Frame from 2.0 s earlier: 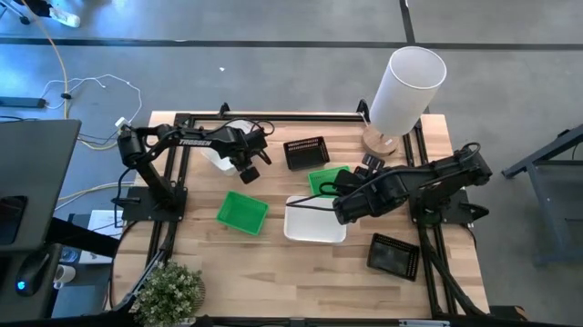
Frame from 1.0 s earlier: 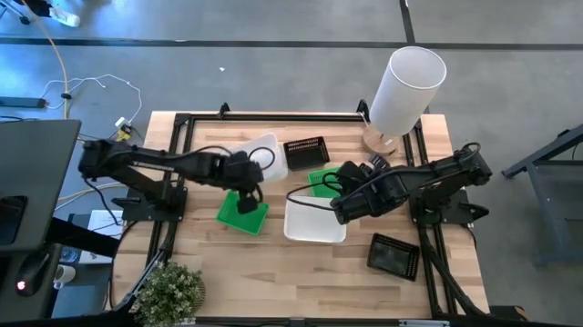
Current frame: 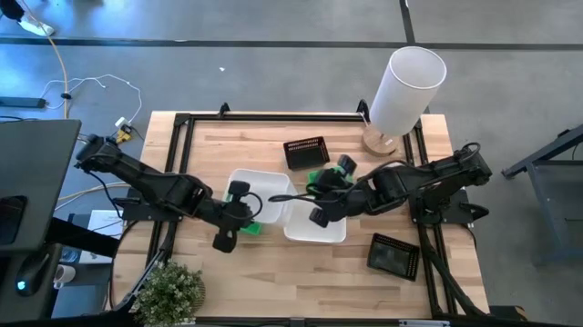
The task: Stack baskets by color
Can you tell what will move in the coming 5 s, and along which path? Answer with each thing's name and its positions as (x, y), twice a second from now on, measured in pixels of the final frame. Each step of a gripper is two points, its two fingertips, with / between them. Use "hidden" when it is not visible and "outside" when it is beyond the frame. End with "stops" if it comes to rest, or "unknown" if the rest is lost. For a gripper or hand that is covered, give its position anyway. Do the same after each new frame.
white plastic basket: (261, 196) (267, 199) (272, 200) (272, 199) (273, 199) (273, 200) (278, 201) (287, 201) (301, 197) (318, 201) (319, 214)
robot's left gripper: (253, 220)/(253, 220) (250, 219)/(250, 219) (260, 217)/(260, 217) (262, 217)/(262, 217) (262, 217)/(262, 217) (261, 222)/(259, 225) (267, 222)/(264, 232) (268, 220)/(264, 230) (256, 221)/(253, 233) (249, 217)/(247, 229) (246, 216)/(245, 227)
robot's right gripper: (309, 188)/(314, 179) (293, 185)/(296, 175) (293, 188)/(297, 174) (292, 192)/(296, 178) (294, 186)/(295, 183) (295, 185)/(295, 185) (298, 183)/(298, 183) (308, 186)/(308, 186) (326, 179)/(326, 179) (338, 184)/(338, 184) (330, 192)/(330, 192)

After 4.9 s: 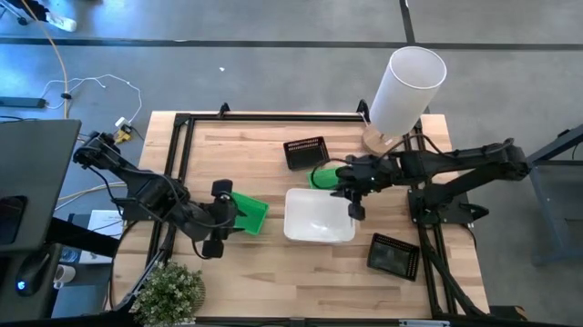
robot's left gripper: (247, 216)/(245, 227) (247, 216)/(246, 228) (248, 217)/(247, 228) (248, 217)/(247, 228) (249, 213)/(248, 224) (255, 193)/(255, 203) (257, 181)/(258, 192) stops
robot's right gripper: (331, 193)/(331, 193) (330, 190)/(330, 190) (329, 192)/(329, 192) (328, 195)/(328, 195) (327, 199)/(329, 191) (325, 190)/(327, 181) (338, 180)/(342, 171) (350, 171)/(356, 164) (346, 164)/(349, 155) (344, 171)/(345, 162) (345, 173)/(346, 167)

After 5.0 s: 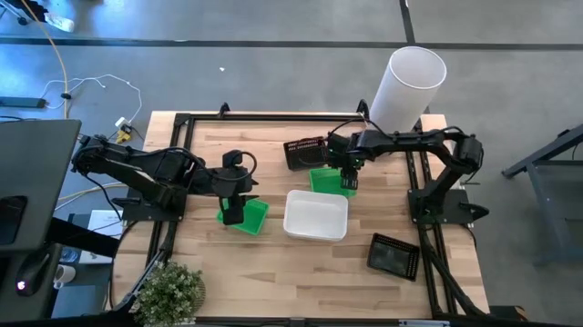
green plastic basket: (332, 183) (331, 181) (333, 173) (331, 169) (323, 171) (313, 178) (300, 191) (287, 204) (278, 212) (276, 202) (277, 195)
robot's left gripper: (258, 184)/(258, 195) (258, 184)/(258, 195) (258, 184)/(258, 195) (258, 184)/(258, 194) (258, 184)/(258, 195) (257, 193)/(255, 204) (246, 207)/(243, 218) (239, 217)/(237, 228) (232, 223)/(229, 234) (237, 213)/(234, 224) (250, 196)/(247, 206)
robot's right gripper: (345, 173)/(346, 167) (347, 172)/(347, 172) (353, 162)/(353, 162) (359, 154)/(359, 154) (348, 164)/(348, 164) (332, 172)/(332, 172) (321, 181)/(321, 181) (311, 193)/(311, 193) (305, 205)/(305, 205) (304, 198)/(304, 198) (304, 192)/(304, 192)

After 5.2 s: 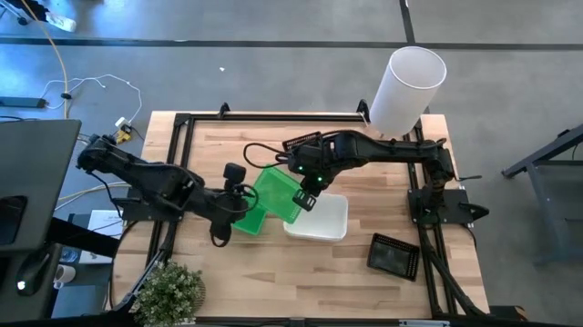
green plastic basket: (278, 194) (278, 196) (279, 199) (269, 198) (255, 198) (245, 202) (243, 205) (244, 207) stops
robot's left gripper: (253, 196)/(251, 207) (260, 195)/(258, 204) (258, 206)/(258, 206) (250, 208)/(250, 208) (236, 213)/(236, 213) (224, 212)/(224, 212) (224, 216)/(224, 216) (225, 219)/(225, 219) (226, 220)/(226, 220) (227, 220)/(227, 221) (228, 216)/(226, 224)
robot's right gripper: (305, 191)/(305, 191) (306, 193)/(306, 193) (306, 194)/(306, 194) (303, 194)/(307, 188) (308, 197)/(311, 189) (316, 193)/(318, 184) stops

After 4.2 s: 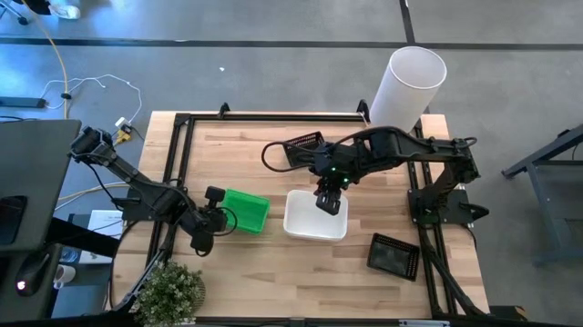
robot's left gripper: (227, 221)/(227, 221) (227, 219)/(227, 222) (228, 215)/(226, 225) (234, 215)/(231, 226) (231, 213)/(228, 224) (229, 209)/(225, 221) stops
robot's right gripper: (316, 194)/(318, 185) (315, 193)/(318, 185) (316, 189)/(318, 180) (318, 175)/(319, 166) (317, 155)/(318, 146) (316, 150)/(315, 142) (314, 157)/(313, 150) (314, 161)/(312, 154) (313, 160)/(312, 153) (305, 147)/(304, 140) (307, 146)/(306, 139)

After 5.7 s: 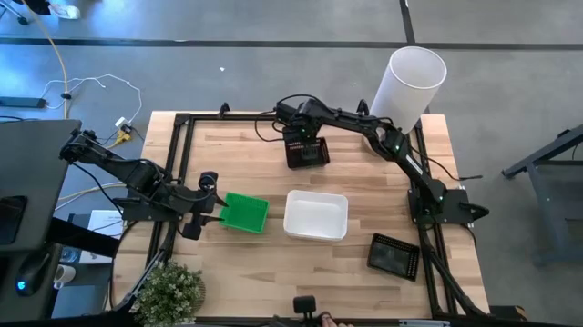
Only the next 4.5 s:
black plastic basket: (307, 153) (303, 154) (312, 160) (321, 171) (321, 190) (333, 203) (345, 216) (357, 229) (373, 239) (388, 249)
robot's right gripper: (308, 142)/(307, 141) (307, 142)/(307, 142) (317, 146)/(317, 146) (327, 154)/(327, 154) (327, 172)/(327, 172) (332, 195)/(332, 195) (337, 205)/(337, 205) (360, 210)/(360, 210) (385, 220)/(385, 220) (399, 232)/(399, 232)

